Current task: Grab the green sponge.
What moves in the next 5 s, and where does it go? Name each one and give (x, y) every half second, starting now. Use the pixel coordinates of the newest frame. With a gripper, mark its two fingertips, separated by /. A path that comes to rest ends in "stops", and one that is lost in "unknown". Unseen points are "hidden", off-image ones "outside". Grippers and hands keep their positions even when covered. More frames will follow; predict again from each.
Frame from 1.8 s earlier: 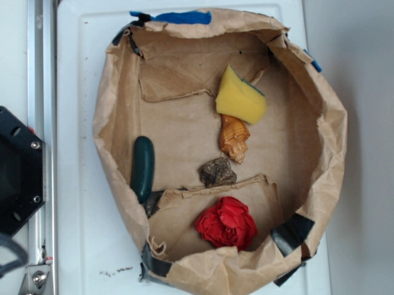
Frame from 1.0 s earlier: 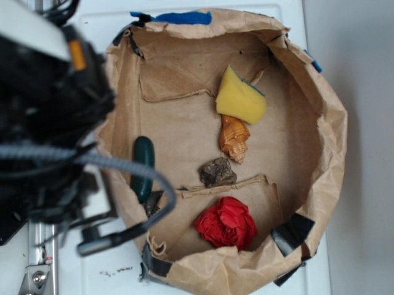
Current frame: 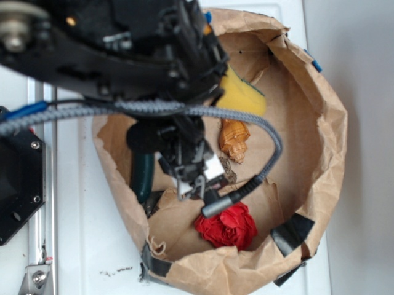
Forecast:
black robot gripper: (208, 169)/(182, 83) (218, 159)/(194, 78) (239, 136)/(225, 65) (248, 133)/(232, 65) (257, 130)/(240, 65) (250, 132)/(235, 67) (248, 133)/(233, 68) (247, 132)/(233, 69) (247, 129)/(235, 70) (245, 126)/(235, 75) (240, 123)/(234, 83)

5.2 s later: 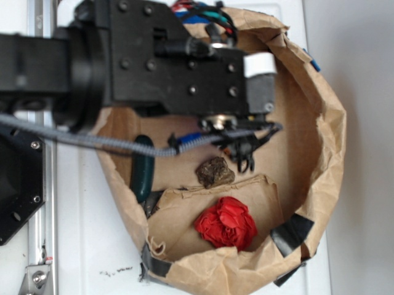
black robot gripper: (231, 136)/(227, 101) (208, 155)/(208, 118) (202, 154)/(202, 114) (213, 153)/(209, 83) (235, 141)/(231, 69) (225, 143)/(220, 66) (222, 135)/(214, 61) (221, 138)/(223, 65) (220, 139)/(236, 67) (220, 132)/(242, 65) (221, 128)/(245, 64)

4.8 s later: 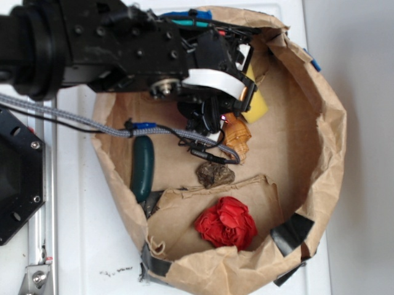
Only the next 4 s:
yellow and green sponge: (244, 94) (243, 97) (243, 94) (245, 84) (247, 86) (247, 87) (247, 88) (247, 89) (237, 99)
orange conch shell: (235, 135) (235, 135) (235, 135) (235, 135) (235, 135) (242, 137) (250, 138) (251, 138) (251, 143)
black robot gripper: (223, 126)/(245, 61) (219, 131)/(244, 67) (214, 129)/(241, 66) (209, 118)/(238, 56) (221, 119)/(252, 56) (229, 120)/(259, 59) (234, 118)/(260, 65) (236, 116)/(258, 68) (229, 120)/(246, 81)

